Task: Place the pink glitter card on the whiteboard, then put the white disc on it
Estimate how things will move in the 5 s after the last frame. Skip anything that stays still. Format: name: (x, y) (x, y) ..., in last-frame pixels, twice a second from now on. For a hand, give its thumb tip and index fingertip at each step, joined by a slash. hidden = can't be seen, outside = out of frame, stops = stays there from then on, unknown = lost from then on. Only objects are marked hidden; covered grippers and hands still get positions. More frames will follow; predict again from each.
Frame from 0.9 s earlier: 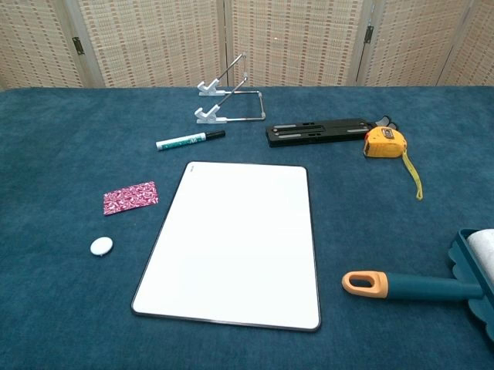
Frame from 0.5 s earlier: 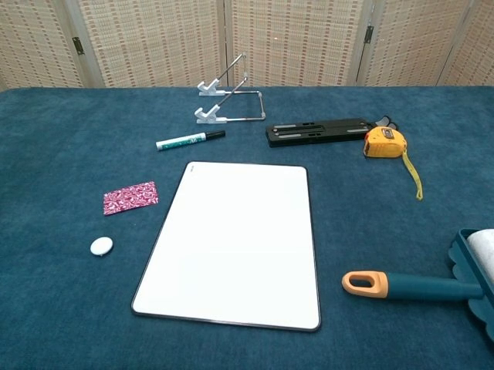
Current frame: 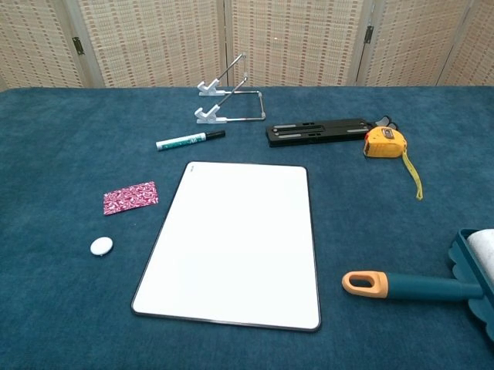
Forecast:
pink glitter card: (130, 198) (130, 198) (130, 198) (130, 198) (130, 198) (130, 198) (130, 198) (130, 197) (150, 187) (190, 189) (209, 214)
five-fingered robot hand: outside (29, 183)/(53, 137) (86, 199)/(111, 154) (121, 208)/(142, 169) (129, 213)/(144, 178) (126, 211)/(140, 177) (126, 212)/(137, 181) (125, 212)/(135, 183) (143, 203)/(155, 173) (182, 205)/(197, 173) (195, 221)/(224, 165)

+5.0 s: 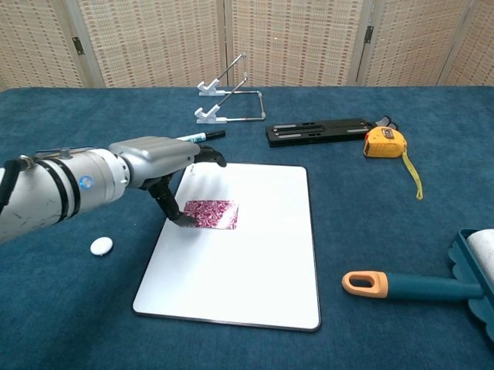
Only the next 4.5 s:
white disc: (101, 246) (101, 246) (101, 246) (102, 245) (101, 244) (115, 227) (163, 213) (207, 210) (217, 213) (216, 215)
five-fingered robot hand: (195, 221)/(224, 165) (147, 226)/(169, 189) (99, 256)/(123, 220) (100, 256)/(118, 230) (101, 256)/(113, 235) (113, 239)/(124, 219) (162, 224)/(173, 205) (206, 221)/(215, 202) (208, 210)/(227, 171) (125, 174)/(146, 123)

